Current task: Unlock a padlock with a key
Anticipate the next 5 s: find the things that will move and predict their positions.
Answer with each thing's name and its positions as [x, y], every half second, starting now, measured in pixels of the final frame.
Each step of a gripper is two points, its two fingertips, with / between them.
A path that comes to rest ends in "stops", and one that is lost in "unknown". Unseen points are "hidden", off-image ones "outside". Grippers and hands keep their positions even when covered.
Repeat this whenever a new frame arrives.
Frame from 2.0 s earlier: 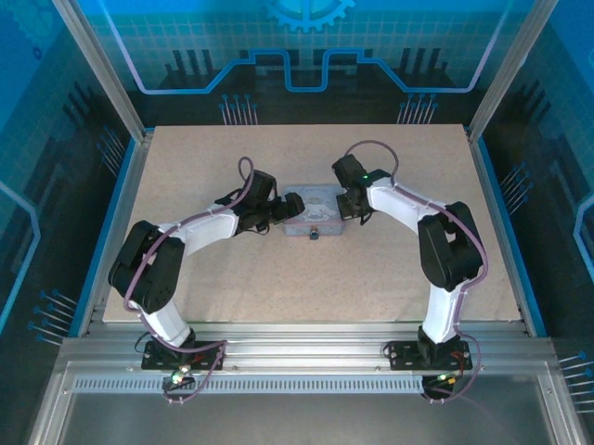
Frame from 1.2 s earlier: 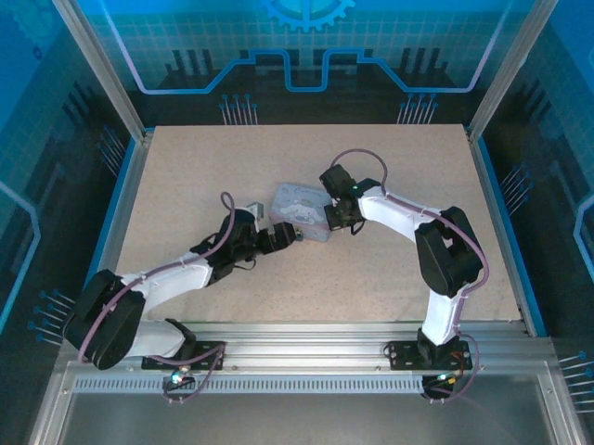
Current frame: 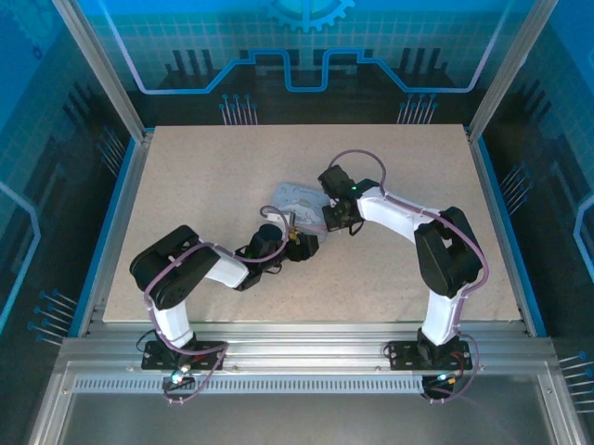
robot's left gripper: [295, 232]/[315, 234] [300, 234]/[311, 235] [304, 235]/[312, 236] [304, 237]/[310, 237] [302, 236]/[304, 236] [301, 240]/[303, 239] [300, 240]/[302, 239] [301, 234]/[303, 233] [303, 227]/[305, 226] stops
robot's right gripper: [340, 219]/[341, 219] [341, 218]/[341, 218] [340, 218]/[340, 218] [339, 218]/[340, 218] [338, 218]/[339, 218] [333, 213]/[334, 213] [328, 208]/[329, 208] [336, 208]/[337, 208] [351, 221]/[352, 221] [346, 230]/[347, 230] [343, 233]/[343, 233]

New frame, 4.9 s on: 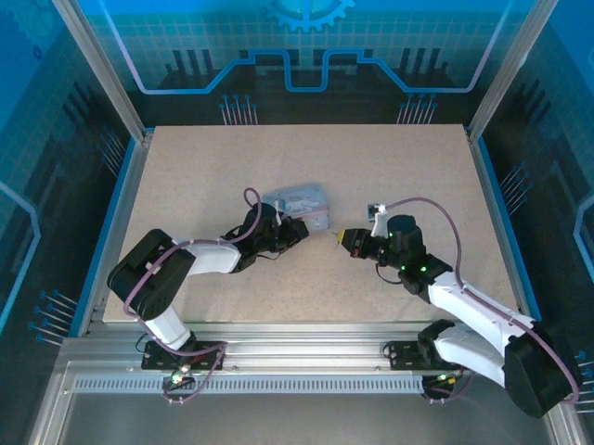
light blue cartoon tin box: [298, 210] [298, 208] [298, 207] [297, 206] [298, 205] [298, 204] [297, 203] [294, 202] [292, 201] [288, 199] [288, 199]
small silver keys on a ring: [337, 237] [333, 242] [326, 244] [321, 240] [316, 242] [313, 240] [312, 239] [310, 237] [306, 235] stops
robot's right gripper: [343, 232]/[343, 232] [339, 238]/[339, 238] [332, 238]/[333, 238] [327, 235]/[328, 235] [322, 237]/[322, 237] [320, 235]/[320, 235] [320, 234]/[320, 234] [316, 233]/[317, 233] [313, 231]/[313, 231] [308, 229]/[308, 229] [308, 229]/[308, 230]

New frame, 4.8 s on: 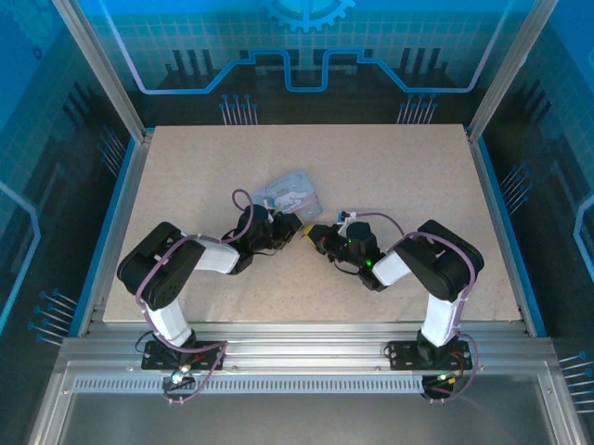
light blue cartoon tin box: [288, 198] [288, 199] [291, 202] [293, 208] [294, 214] stops
small silver keys on a ring: [303, 233] [303, 233] [306, 238] [303, 243] [301, 246] [298, 248] hidden hidden hidden hidden hidden
robot's left gripper: [301, 220]/[302, 218] [301, 221]/[302, 220] [302, 224]/[304, 222] [301, 230]/[303, 229] [299, 235]/[301, 234] [298, 235]/[300, 234] [298, 234]/[301, 232] [298, 233]/[301, 232] [297, 234]/[300, 232] [296, 235]/[299, 234] [289, 244]/[299, 237]
robot's right gripper: [308, 229]/[308, 230] [307, 231]/[308, 231] [309, 231]/[310, 234] [327, 236]/[330, 240] [324, 244]/[334, 244] [307, 251]/[319, 248] [299, 245]/[310, 242] [299, 246]/[308, 243] [303, 245]/[303, 245] [301, 247]/[302, 247] [303, 256]/[304, 256]

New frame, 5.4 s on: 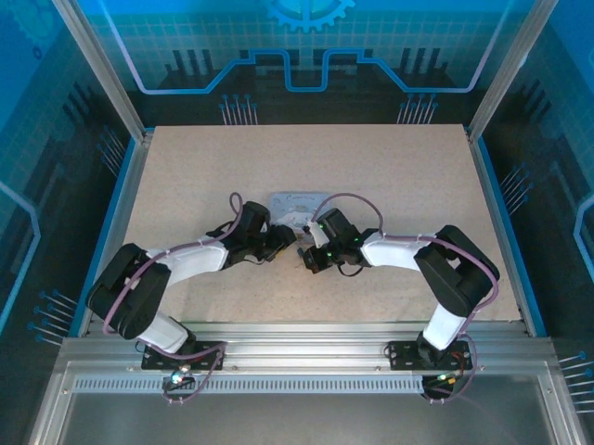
robot's left gripper: [282, 243]/[293, 236] [274, 238]/[286, 230] [266, 230]/[280, 221] [264, 220]/[278, 211] [259, 233]/[273, 223] [255, 246]/[270, 234] [253, 252]/[269, 241] stops
robot's right gripper: [307, 260]/[307, 260] [309, 256]/[310, 256] [311, 255]/[311, 254] [309, 249]/[310, 248] [314, 248]/[314, 248] [314, 247]/[314, 247] [315, 246]/[315, 246] [316, 247]/[316, 246] [317, 244]/[317, 244] stops

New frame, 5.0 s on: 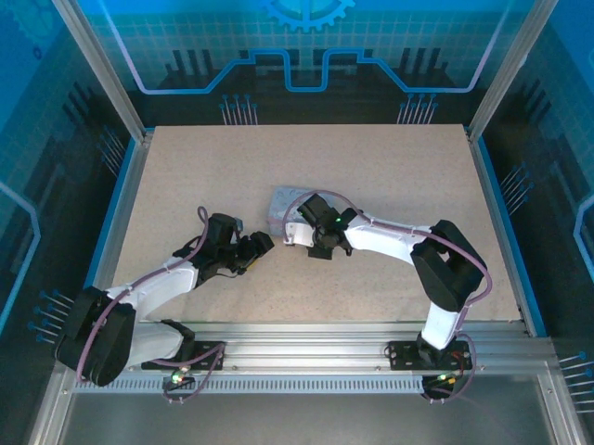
light blue cartoon tin box: [300, 213] [297, 210] [298, 211] [296, 211] [295, 211] [295, 213] [292, 215] [290, 216] stops
robot's right gripper: [315, 241]/[315, 240] [312, 237]/[312, 236] [313, 241]/[313, 241] [306, 236]/[306, 236] [302, 237]/[302, 237] [307, 241]/[307, 241] [300, 241]/[300, 241] [296, 241]/[296, 241] [301, 250]/[301, 249] [298, 250]/[298, 249] [293, 244]/[294, 243]

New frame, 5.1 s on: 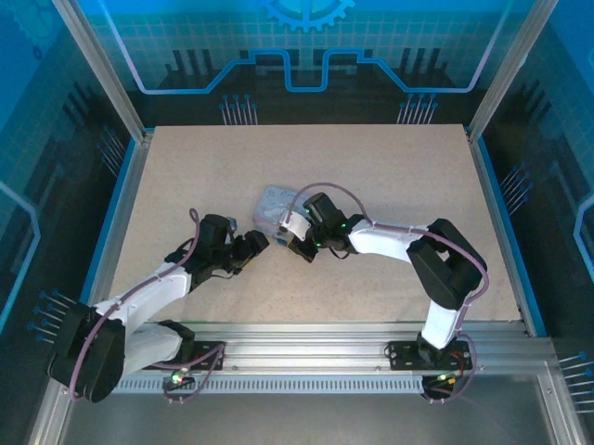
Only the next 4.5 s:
light blue cartoon tin box: [286, 215] [285, 213] [289, 220] [290, 222] [291, 222] [293, 220] [295, 220] stops
small teal padlock: [282, 241] [279, 242] [289, 248] [291, 249] [289, 249] [287, 248] [290, 247] [310, 248] [344, 230] hidden
robot's left gripper: [249, 253]/[265, 240] [249, 253]/[265, 240] [247, 252]/[263, 239] [247, 214]/[263, 201] [257, 211]/[272, 199] [260, 211]/[275, 199] [247, 216]/[262, 204] [245, 242]/[261, 229] [267, 257]/[283, 247] [272, 260]/[288, 249]
robot's right gripper: [292, 243]/[292, 243] [288, 245]/[289, 244] [298, 248]/[298, 248] [301, 252]/[301, 252] [299, 252]/[299, 251] [294, 244]/[294, 244] [300, 248]/[300, 248] [313, 242]/[313, 242] [350, 229]/[350, 229] [381, 226]/[382, 226]

